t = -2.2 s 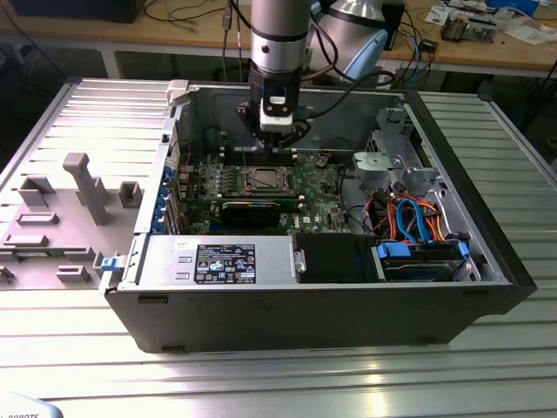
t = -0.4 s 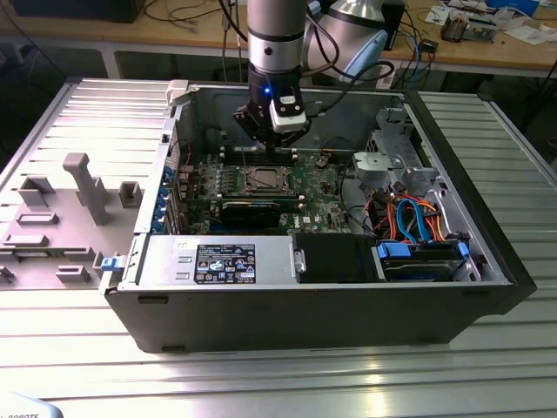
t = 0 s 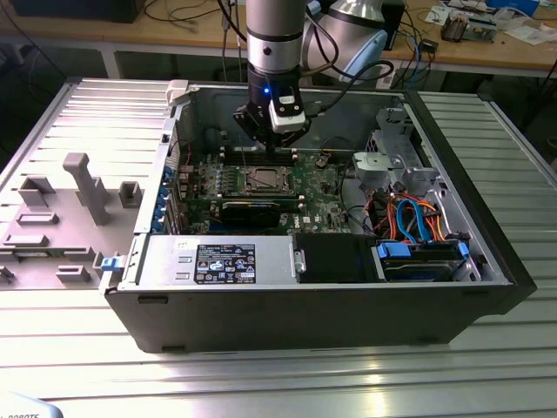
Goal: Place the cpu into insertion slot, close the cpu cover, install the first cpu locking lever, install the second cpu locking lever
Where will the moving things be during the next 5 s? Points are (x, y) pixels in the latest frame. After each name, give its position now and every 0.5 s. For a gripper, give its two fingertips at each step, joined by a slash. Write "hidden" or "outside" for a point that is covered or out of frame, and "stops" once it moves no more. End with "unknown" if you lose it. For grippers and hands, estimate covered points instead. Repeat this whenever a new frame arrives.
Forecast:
gripper: (271, 160)/(271, 160) (271, 160)/(271, 160) (271, 160)/(271, 160) (270, 160)/(270, 160) (270, 160)/(270, 160) (260, 160)/(260, 160) (248, 160)/(247, 160) stops

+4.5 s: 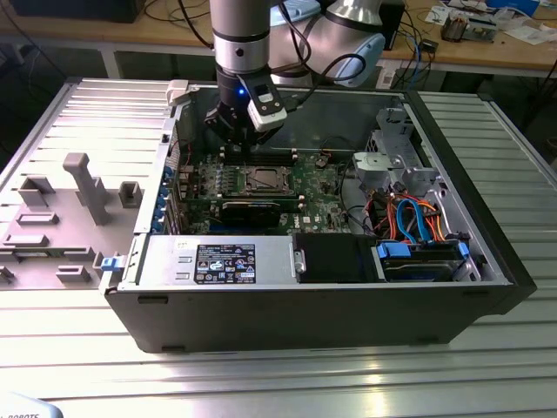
gripper: (246, 160)/(246, 160) (245, 160)/(245, 160) (241, 160)/(240, 160) (238, 160)/(238, 160) (237, 159)/(237, 159) (237, 156)/(236, 156) (235, 151)/(235, 151) (235, 148)/(235, 148) (235, 148)/(235, 148) (237, 148)/(236, 148) (241, 148)/(240, 148)

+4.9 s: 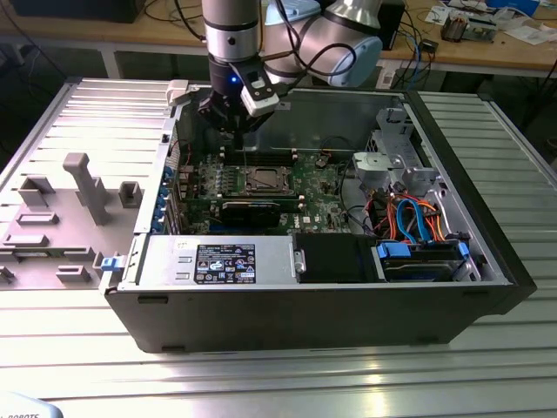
metal CPU locking lever: (245, 153) (251, 155) (256, 156) (261, 157) stops
gripper: (239, 148)/(239, 148) (246, 148)/(246, 148) (249, 148)/(249, 148) (250, 148)/(250, 148) (250, 148)/(250, 148) (250, 147)/(250, 147) (250, 147)/(250, 147) (251, 148)/(251, 148) (252, 150)/(252, 150) (257, 151)/(256, 152) (261, 154)/(261, 154)

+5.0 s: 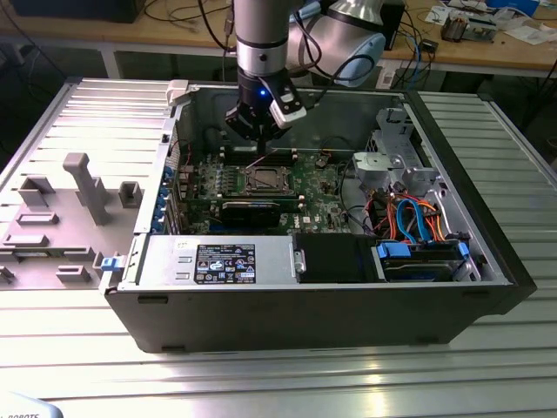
gripper: (261, 154)/(261, 154) (262, 154)/(261, 154) (263, 154)/(263, 154) (265, 155)/(265, 155) (266, 156)/(266, 156) (269, 157)/(269, 157) (271, 158)/(270, 158) (273, 159)/(273, 159) (274, 160)/(273, 160) stops

